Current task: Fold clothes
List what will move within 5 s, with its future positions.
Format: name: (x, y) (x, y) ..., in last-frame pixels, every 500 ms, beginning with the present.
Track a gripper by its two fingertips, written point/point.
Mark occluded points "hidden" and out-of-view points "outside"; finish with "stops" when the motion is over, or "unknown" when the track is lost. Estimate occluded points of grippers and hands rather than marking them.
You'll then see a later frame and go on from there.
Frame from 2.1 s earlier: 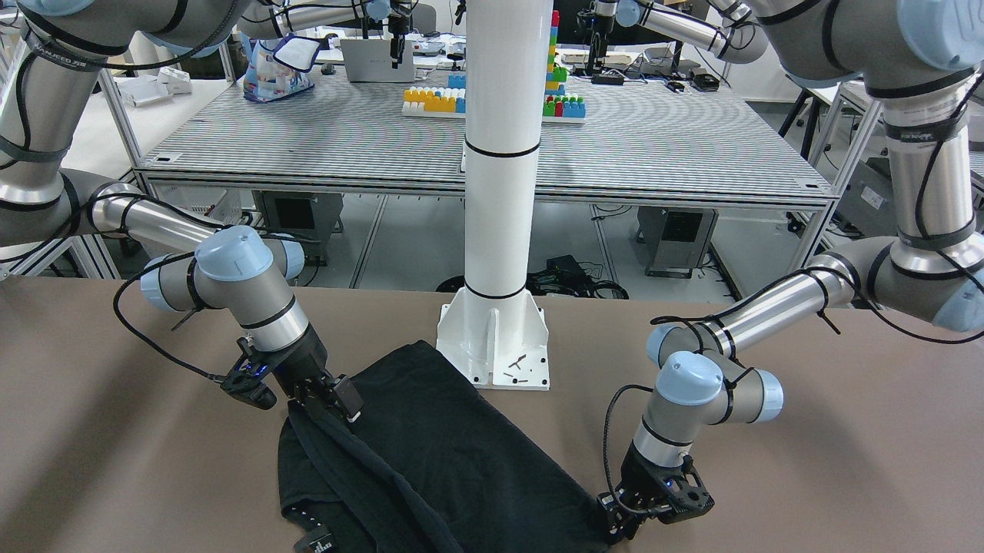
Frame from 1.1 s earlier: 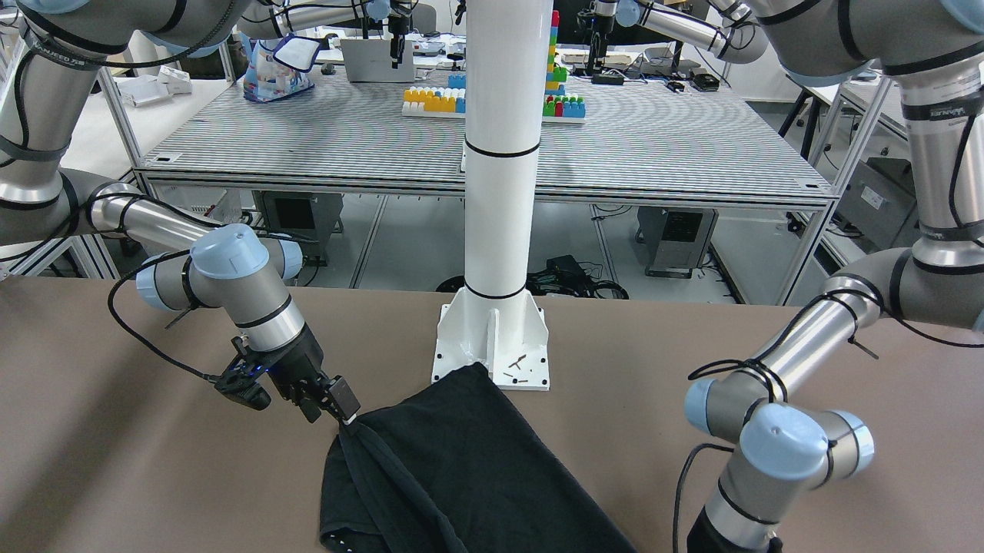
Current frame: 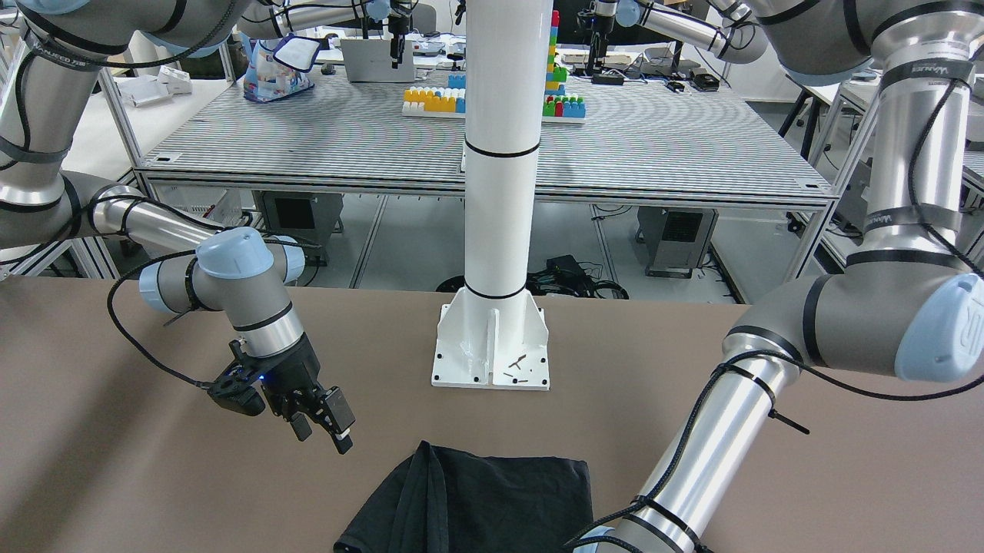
black garment: (477, 510) (477, 510) (477, 510) (477, 510) (477, 510) (477, 510) (465, 501) (453, 491) (446, 485) stops
left gripper: (344, 452)/(303, 439) (386, 447)/(342, 451) (423, 443)/(380, 460) (426, 444)/(395, 456) (428, 446)/(410, 451) (430, 447)/(424, 447) (423, 431)/(406, 434) (416, 414)/(388, 421) (412, 412)/(381, 420) (410, 434)/(391, 439) (409, 456)/(401, 458)

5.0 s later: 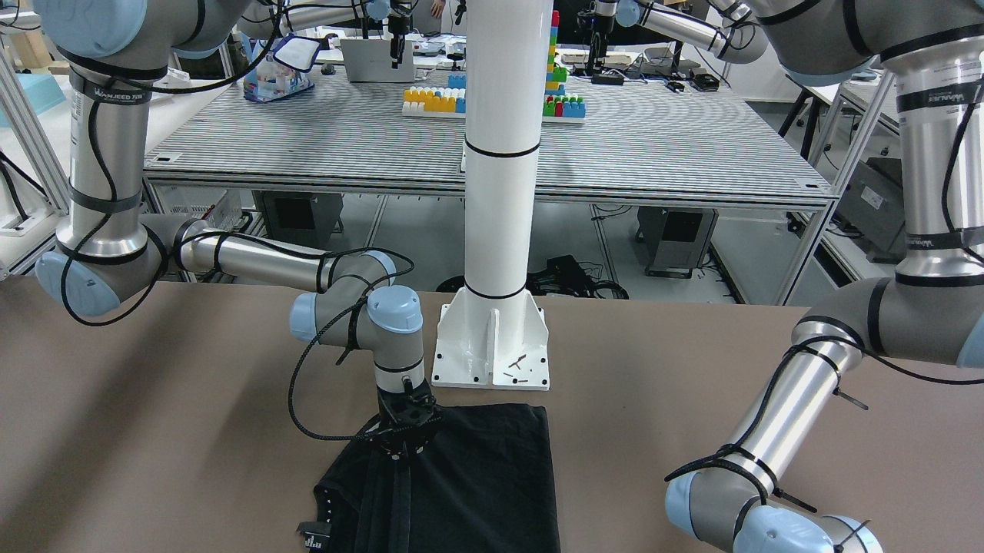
black garment: (446, 485) (445, 485) (433, 483) (425, 481) (421, 481) (418, 481) stops
left gripper: (409, 456)/(401, 458) (403, 460)/(395, 462) (371, 451)/(364, 452) (354, 445)/(340, 445) (363, 443)/(329, 445) (372, 441)/(318, 445) (367, 425)/(334, 423) (363, 415)/(347, 410) (363, 414)/(352, 412) (364, 412)/(356, 412) (366, 410)/(360, 410)

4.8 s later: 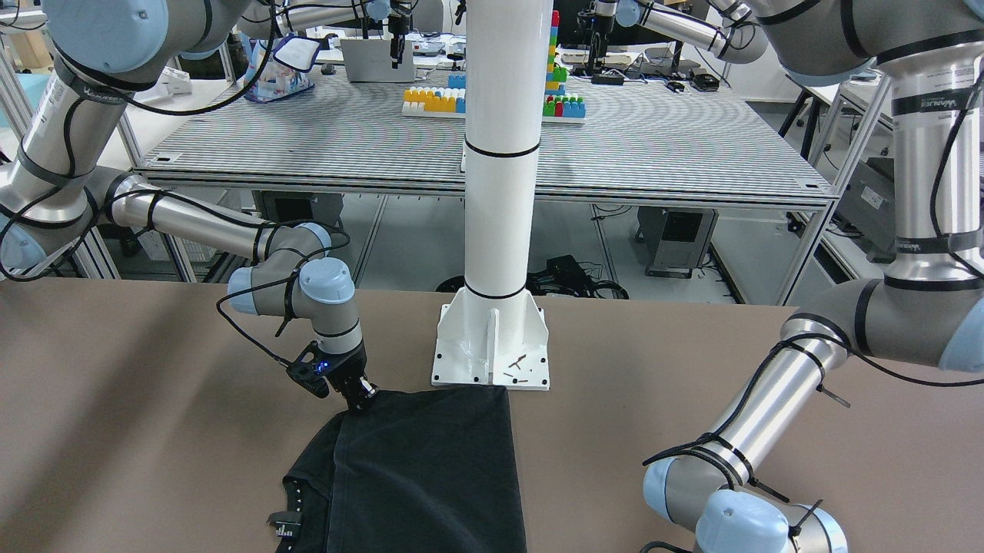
black garment: (414, 476) (415, 476) (417, 476) (418, 476) (418, 476) (419, 475) (423, 470) (426, 465) (427, 466) (417, 500) (403, 527)
left gripper: (364, 412)/(358, 412) (369, 407)/(363, 407) (373, 403)/(367, 403) (377, 399)/(371, 399) (377, 399)/(371, 399) (378, 396)/(372, 397) (383, 384)/(377, 385) (389, 372)/(382, 373) (388, 375)/(381, 376) (353, 469)/(344, 471) (326, 541)/(317, 542)
right gripper: outside outside outside (503, 397)/(534, 403) (505, 393)/(528, 399) (508, 389)/(524, 396) (519, 386)/(531, 392) (530, 384)/(538, 389) (538, 394)/(543, 398) (527, 484)/(533, 485) (518, 551)/(526, 551)

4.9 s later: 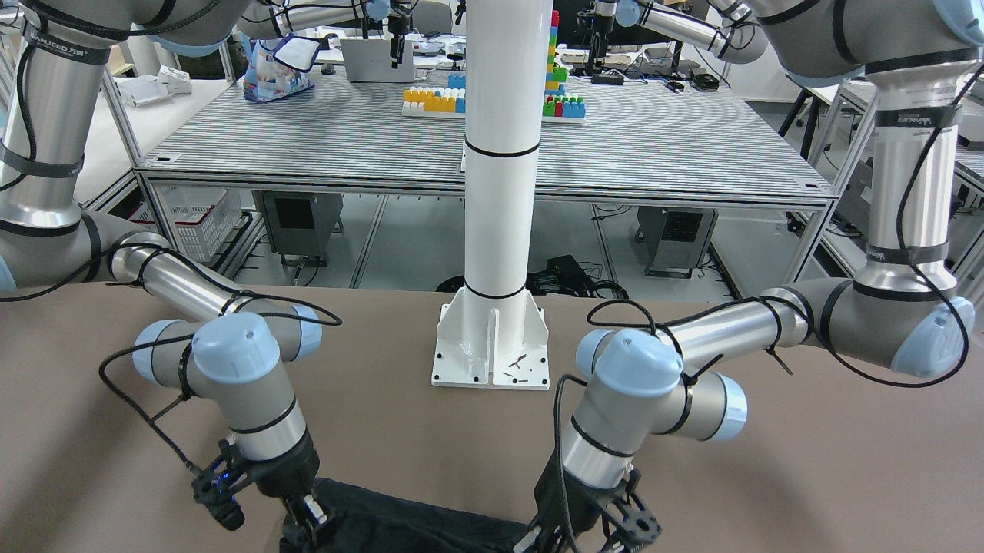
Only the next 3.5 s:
black garment: (409, 525) (384, 533) stops

